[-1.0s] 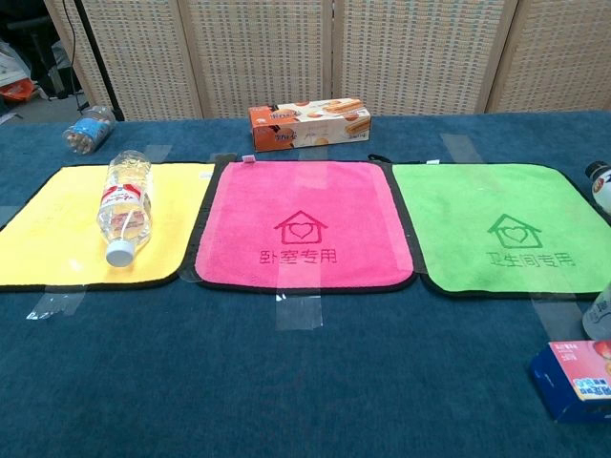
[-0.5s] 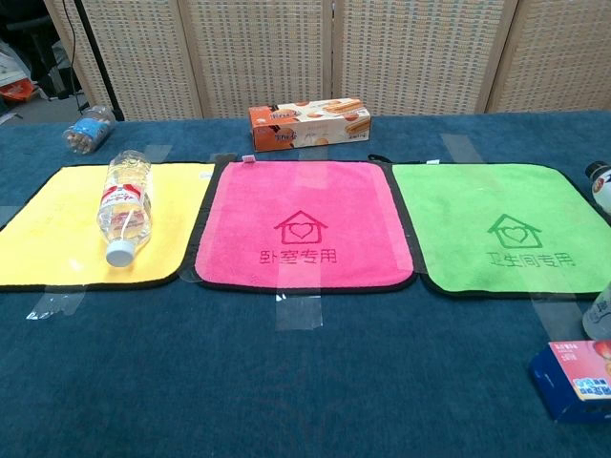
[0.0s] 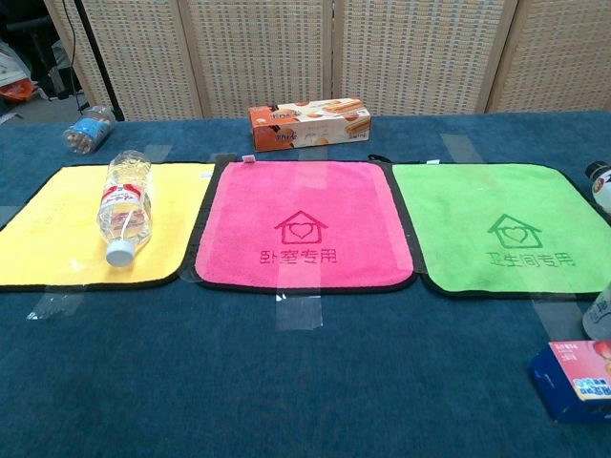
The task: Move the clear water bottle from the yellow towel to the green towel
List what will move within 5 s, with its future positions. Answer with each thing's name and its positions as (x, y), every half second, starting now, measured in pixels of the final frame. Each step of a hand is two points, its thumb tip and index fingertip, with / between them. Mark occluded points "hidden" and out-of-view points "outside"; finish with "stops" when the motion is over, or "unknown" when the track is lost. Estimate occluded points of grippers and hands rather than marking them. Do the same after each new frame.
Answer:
clear water bottle with red label: (125, 205) (125, 205) (125, 205) (129, 206) (150, 208) (200, 207) (256, 208) (301, 212) stops
left robot hand: outside (23, 173)/(59, 140) (71, 176)/(97, 150) (86, 177)/(107, 153) (124, 177)/(143, 151) (177, 175)/(194, 149) (234, 175)/(250, 149) (274, 170)/(287, 139) (221, 127)/(228, 66) (94, 98)/(88, 6) outside

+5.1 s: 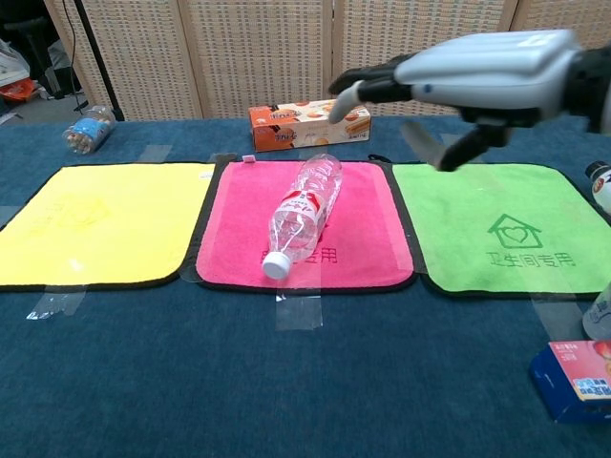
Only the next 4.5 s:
clear water bottle with red label: (304, 213) (304, 213) (304, 213) (304, 213) (314, 213) (359, 217) (425, 216) (492, 218) (515, 221) (515, 221)
right robot hand: (406, 126)/(332, 120) (278, 144)/(236, 165) (248, 174)/(233, 195) (254, 183)/(256, 209) (277, 189)/(285, 215) (321, 198)/(332, 222) (384, 196)/(397, 216) (446, 194)/(461, 212) (494, 164)/(513, 174) (568, 122)/(594, 115)

